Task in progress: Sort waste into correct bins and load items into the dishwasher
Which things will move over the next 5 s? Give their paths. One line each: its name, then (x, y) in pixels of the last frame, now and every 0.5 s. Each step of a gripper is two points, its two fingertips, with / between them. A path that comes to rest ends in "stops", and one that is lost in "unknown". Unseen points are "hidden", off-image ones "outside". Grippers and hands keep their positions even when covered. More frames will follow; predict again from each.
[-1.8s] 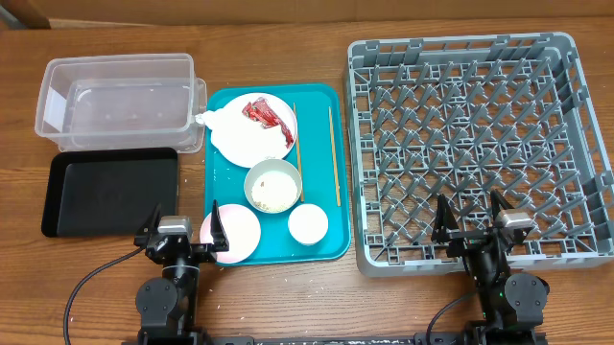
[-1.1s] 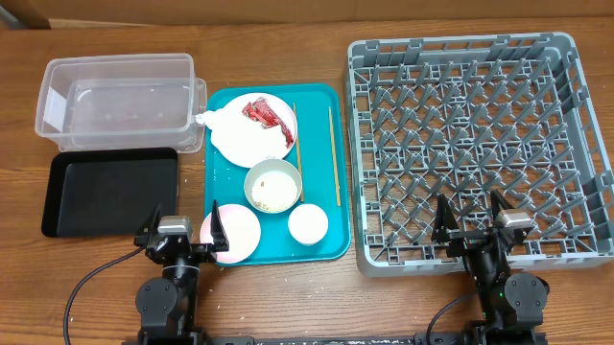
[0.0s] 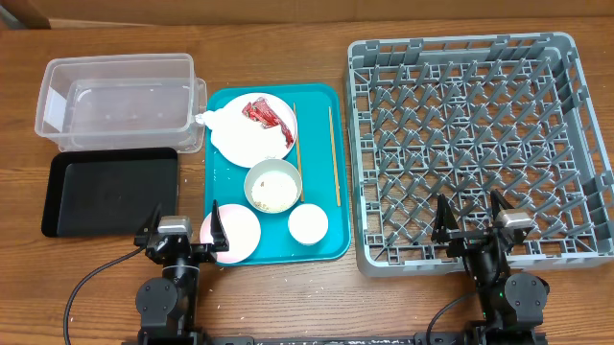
robot's left gripper: (161, 204)/(213, 202) (161, 204)/(213, 202) (161, 204)/(213, 202) (162, 194)/(217, 196) (146, 178)/(208, 182) (156, 111)/(218, 124) (188, 93)/(242, 108) (213, 59)/(262, 65) (235, 108)/(274, 99) (241, 130)/(280, 119) (251, 135)/(270, 130)

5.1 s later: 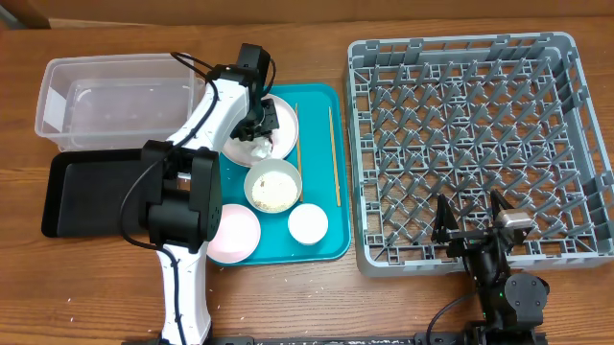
crumpled white napkin: (251, 137) (250, 119) (182, 100) (143, 106) (140, 111) stops
red wrapper: (263, 125) (260, 103) (190, 80) (157, 85) (163, 98) stops
grey bowl: (273, 186) (273, 186) (273, 186) (273, 186) (273, 186) (273, 186) (273, 186) (273, 186) (273, 183) (272, 177) (258, 149)
white rice: (274, 191) (274, 191) (274, 191) (274, 191) (274, 191) (274, 191) (274, 191) (274, 191) (273, 188) (272, 182) (257, 154)
pale pink plate: (257, 130) (256, 129) (256, 129) (256, 129) (256, 129) (256, 129) (256, 129) (256, 129) (254, 125) (251, 117) hidden
robot's left gripper: (257, 134)/(264, 132) (258, 108)/(258, 108) (187, 68)/(187, 68) (135, 98)/(163, 76) (117, 100)/(161, 76) (163, 130)/(217, 119) (268, 152)/(308, 156) (288, 176)/(313, 179) (301, 178)/(304, 178) (300, 183)/(300, 183) (282, 148)/(282, 148)

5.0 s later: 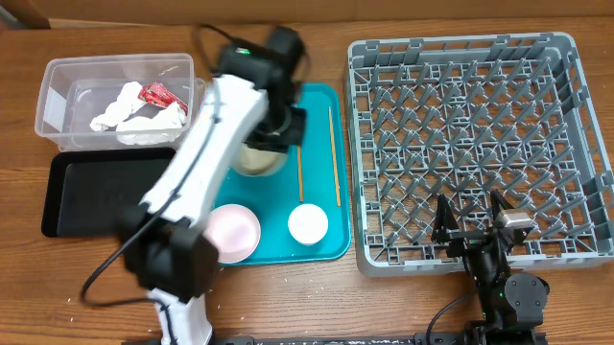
grey bowl: (258, 149) (165, 151) (158, 176) (125, 167) (115, 151) (121, 149) (170, 159) (219, 168) (249, 175) (252, 178) (253, 180)
white rice: (257, 154) (166, 158) (153, 187) (129, 201) stops
robot's left gripper: (282, 148)/(282, 148) (187, 142)/(187, 142) (161, 166)/(161, 166) (119, 165)/(119, 165) (107, 151)/(107, 151) (97, 147)/(96, 147) (129, 137)/(129, 137) (268, 149)/(269, 149) (273, 185)/(273, 185) (256, 175)/(299, 182) (175, 117)/(228, 113)

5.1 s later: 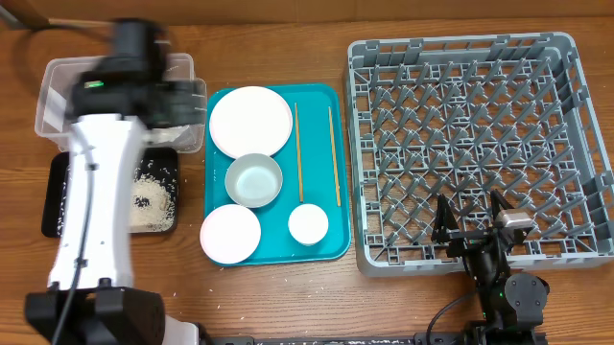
grey bowl: (253, 180) (253, 180) (253, 180) (253, 180) (253, 180) (253, 180) (253, 180) (253, 180) (253, 180) (254, 172) (260, 131)
robot's left gripper: (134, 119)/(187, 107) (66, 143)/(118, 117) stops
robot's right gripper: (442, 195)/(491, 190) (442, 195)/(491, 190) (442, 195)/(491, 190) (439, 195)/(489, 187) (441, 176)/(495, 159) (396, 109)/(440, 98) (296, 101)/(329, 87) (267, 145)/(292, 138) (277, 165)/(292, 163) (278, 175)/(283, 174) (282, 165)/(282, 165)

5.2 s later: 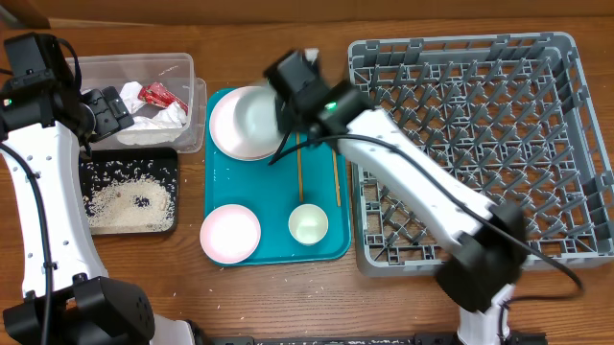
grey bowl: (263, 115) (360, 31) (418, 37) (402, 45) (389, 55) (372, 83) stops
pink bowl: (230, 234) (230, 234) (230, 234) (230, 234) (230, 234) (230, 234) (230, 234) (230, 234) (227, 235) (234, 209) (307, 128)
robot's right gripper: (305, 102)/(305, 102) (419, 26)/(419, 26) (426, 38)/(426, 38) (415, 46)/(415, 46) (392, 59)/(397, 56) (338, 80)/(363, 60) (264, 146)/(295, 127) (234, 212)/(250, 197) (242, 212)/(248, 207) (242, 209)/(243, 209) (347, 83)/(347, 83)

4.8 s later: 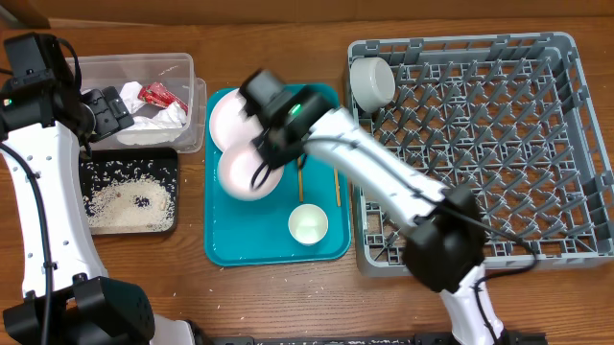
pink bowl: (250, 170) (391, 65) (437, 65) (416, 112) (419, 108) (410, 113) (391, 130) (381, 146) (381, 152) stops
white cup: (308, 224) (308, 224) (308, 224) (308, 224) (308, 224) (308, 224) (308, 224) (308, 224) (308, 224) (310, 178) (289, 110)
robot's left gripper: (67, 143)/(119, 117) (68, 143)/(119, 117) (68, 143)/(119, 117) (68, 143)/(119, 117) (68, 143)/(119, 117) (68, 143)/(119, 117) (68, 143)/(119, 117) (68, 143)/(119, 117) (288, 167)/(315, 173) (291, 217)/(291, 217) (281, 116)/(281, 116)
robot's right gripper: (281, 148)/(282, 148) (433, 68)/(433, 68) (481, 67)/(481, 67) (434, 113)/(434, 113) (437, 107)/(437, 107) (420, 109)/(420, 109) (394, 125)/(402, 121) (396, 57)/(452, 65) (466, 63)/(516, 83) (450, 66)/(496, 85) (315, 110)/(324, 96)

